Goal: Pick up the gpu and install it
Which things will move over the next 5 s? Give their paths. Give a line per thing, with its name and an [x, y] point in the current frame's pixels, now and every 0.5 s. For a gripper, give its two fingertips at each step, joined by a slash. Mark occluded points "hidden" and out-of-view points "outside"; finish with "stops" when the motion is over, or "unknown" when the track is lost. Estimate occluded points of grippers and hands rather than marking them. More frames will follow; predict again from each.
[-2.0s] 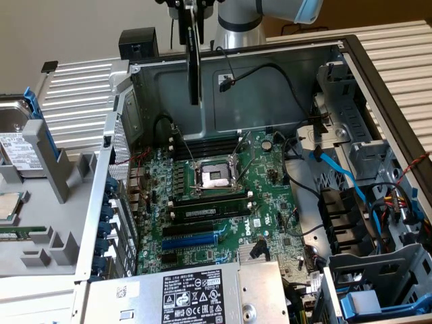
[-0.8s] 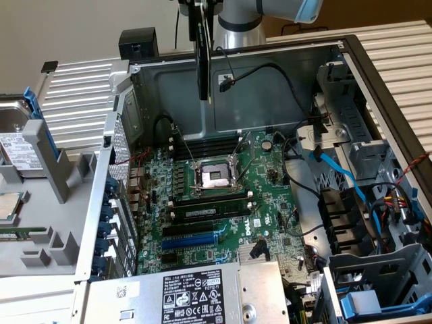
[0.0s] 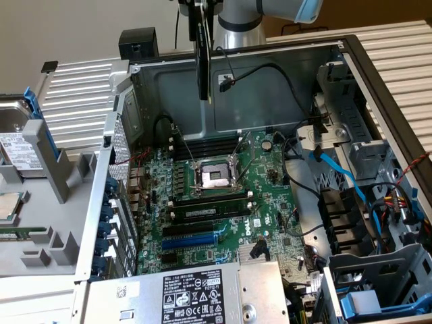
graphics card with black fan: [203, 45] [206, 45] [209, 45] [212, 45] [213, 45] stops
black robot gripper: [193, 40]/[210, 39] [197, 41]/[214, 39] [201, 41]/[217, 39] [205, 41]/[220, 38] [206, 41]/[221, 38] stops

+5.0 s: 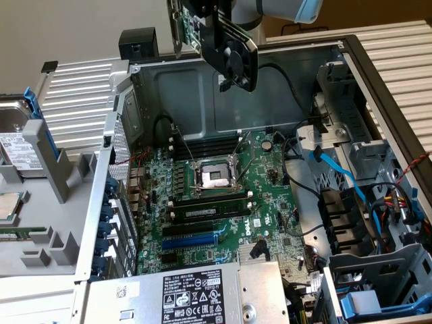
graphics card with black fan: [215, 43] [214, 43] [213, 43] [212, 43] [210, 43] [208, 44] [207, 44] [206, 45] [205, 47] stops
black robot gripper: [209, 43]/[221, 36] [209, 43]/[220, 36] [209, 44]/[219, 37] [209, 46]/[218, 38] [209, 47]/[217, 38] [210, 47]/[217, 39] [210, 48]/[216, 40] [211, 49]/[215, 41] [212, 50]/[215, 41] stops

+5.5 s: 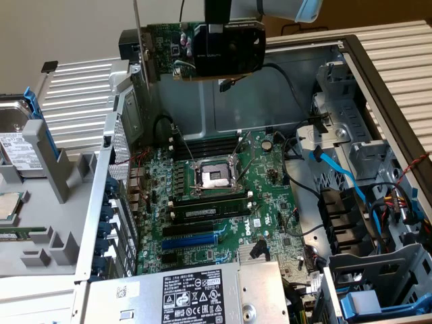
graphics card with black fan: [203, 50] [203, 51] [203, 51] [201, 54] [201, 57] [201, 60] [201, 63] [201, 66] [199, 73] [197, 80] [195, 87]
black robot gripper: [215, 51]/[216, 43] [216, 52]/[216, 44] [216, 52]/[216, 44] [215, 55]/[215, 47] [215, 58]/[215, 50] [215, 62]/[215, 54] [215, 65]/[215, 57] [215, 69]/[215, 61] [214, 76]/[213, 68] [212, 83]/[211, 75] [210, 90]/[209, 82]

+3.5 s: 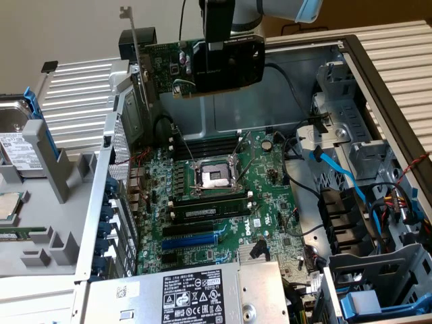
graphics card with black fan: [201, 66] [199, 73] [197, 80] [195, 87] [193, 94] [192, 99] [191, 102] [190, 105] [189, 109] [189, 112] [188, 115]
black robot gripper: [215, 69]/[215, 61] [214, 76]/[213, 68] [212, 83]/[211, 75] [210, 90]/[209, 82] [208, 97]/[208, 89] [206, 102]/[205, 94] [204, 105]/[203, 97] [202, 109]/[201, 101] [200, 113]/[199, 105] [199, 117]/[198, 108] [198, 120]/[197, 111]

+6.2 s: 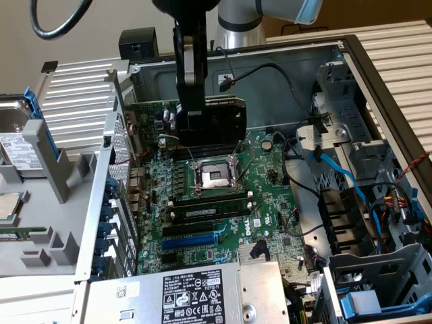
graphics card with black fan: [186, 125] [186, 129] [185, 131] [185, 132] [184, 132] [185, 136] [185, 140] [184, 146] [185, 154] [186, 161] [186, 169]
black robot gripper: [195, 129]/[194, 121] [195, 132]/[194, 124] [194, 134]/[193, 126] [194, 135]/[193, 127] [193, 136]/[192, 128] [194, 140]/[193, 131] [194, 145]/[193, 137] [192, 151]/[192, 142] [193, 159]/[192, 151] [194, 167]/[193, 159] [194, 175]/[194, 167]

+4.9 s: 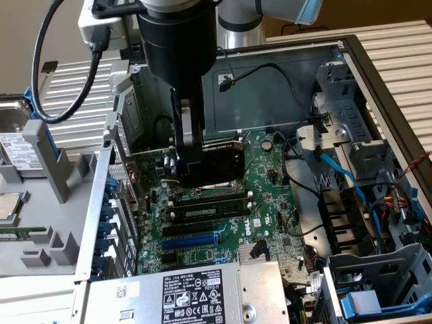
graphics card with black fan: [186, 167] [187, 174] [187, 180] [188, 186] [187, 190] [186, 195] [185, 198] [184, 200] [183, 202] [182, 204] [181, 206]
black robot gripper: [194, 173]/[194, 165] [195, 181]/[195, 173] [196, 187]/[195, 179] [196, 193]/[196, 185] [196, 198]/[195, 189] [195, 202]/[194, 194] [194, 205]/[193, 197] [193, 207]/[192, 199] [192, 209]/[191, 201] [191, 211]/[190, 203] [189, 213]/[188, 205]

